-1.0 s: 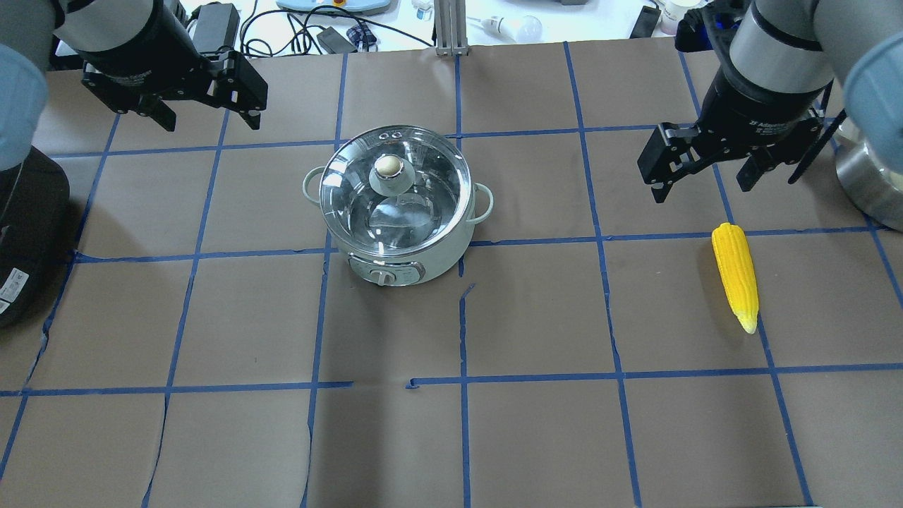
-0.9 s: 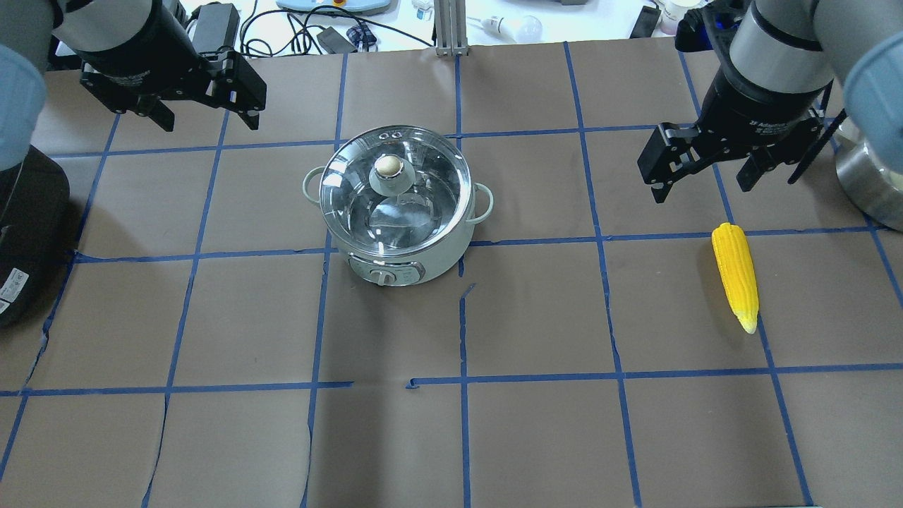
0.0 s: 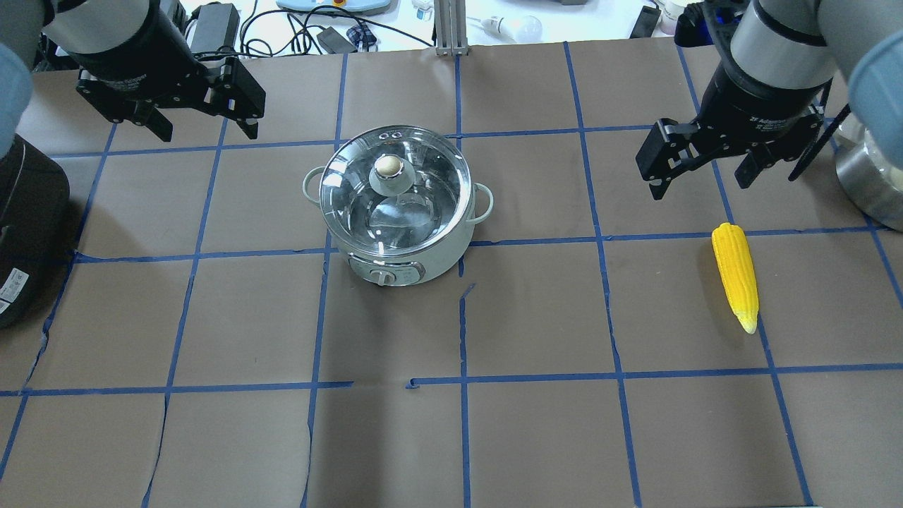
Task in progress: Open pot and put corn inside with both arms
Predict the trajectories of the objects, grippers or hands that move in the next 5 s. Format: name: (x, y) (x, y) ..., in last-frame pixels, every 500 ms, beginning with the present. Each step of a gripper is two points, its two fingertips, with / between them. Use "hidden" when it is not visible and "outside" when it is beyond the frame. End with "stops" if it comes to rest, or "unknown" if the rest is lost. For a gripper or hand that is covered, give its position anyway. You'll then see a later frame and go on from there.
glass pot lid: (395, 189) (395, 189) (395, 189) (395, 189) (395, 189) (395, 189) (395, 189) (398, 191) (400, 194) (385, 183) (356, 171)
yellow corn cob: (735, 275) (735, 275) (735, 275) (735, 275) (735, 275) (735, 275) (735, 275) (735, 275) (735, 275) (737, 269) (735, 252)
robot's left gripper: (175, 135)/(253, 132) (174, 136)/(253, 133) (177, 140)/(255, 136) (184, 145)/(261, 141) (255, 140)/(323, 132) (350, 157)/(408, 148) (365, 164)/(418, 157) (379, 171)/(420, 165) (382, 174)/(415, 170) (380, 173)/(410, 170) (339, 146)/(371, 143)
robot's right gripper: (657, 193)/(735, 183) (657, 193)/(735, 183) (658, 194)/(736, 184) (659, 202)/(736, 193) (724, 200)/(797, 204) (731, 222)/(793, 227) (717, 254)/(775, 260) (711, 264)/(767, 270) (706, 269)/(761, 275) (715, 265)/(751, 270) (726, 244)/(753, 247)

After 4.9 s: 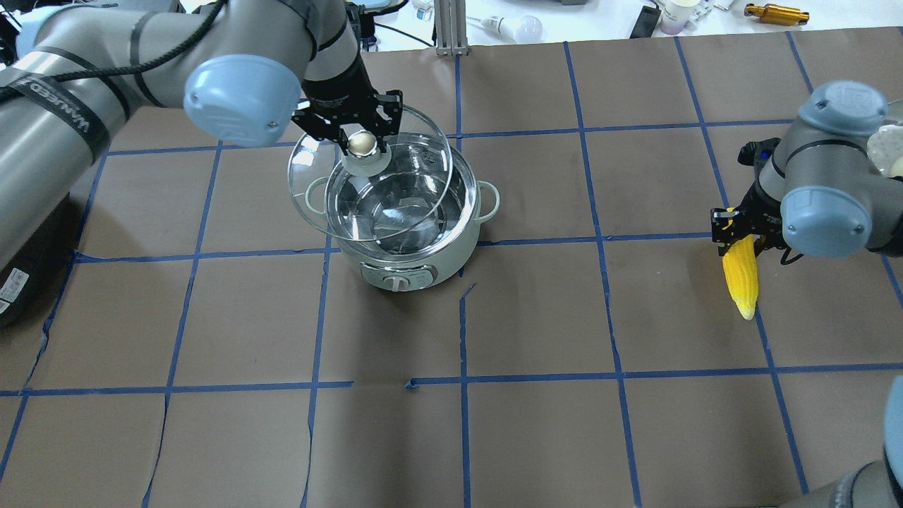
glass pot lid: (370, 172) (276, 162) (186, 194) (184, 223) (185, 252) stops
yellow corn cob: (738, 262) (715, 192) (599, 136) (514, 156) (431, 178) (415, 192) (406, 199) (399, 206) stops
robot's left gripper: (350, 150)/(382, 147) (254, 137)/(286, 135) (165, 173)/(193, 174) (158, 223)/(184, 225) (167, 237)/(191, 239) (154, 231)/(200, 235) (150, 204)/(200, 210) (163, 168)/(224, 170) (203, 173)/(276, 169) (206, 177)/(286, 169) (198, 161)/(277, 157)
robot's right gripper: (723, 252)/(749, 255) (704, 182)/(732, 183) (583, 120)/(607, 118) (458, 131)/(480, 127) (414, 169)/(435, 164) (396, 173)/(428, 165) (396, 156)/(451, 143) (515, 125)/(577, 118) (613, 147)/(685, 141) (633, 172)/(709, 170) (628, 173)/(705, 172)

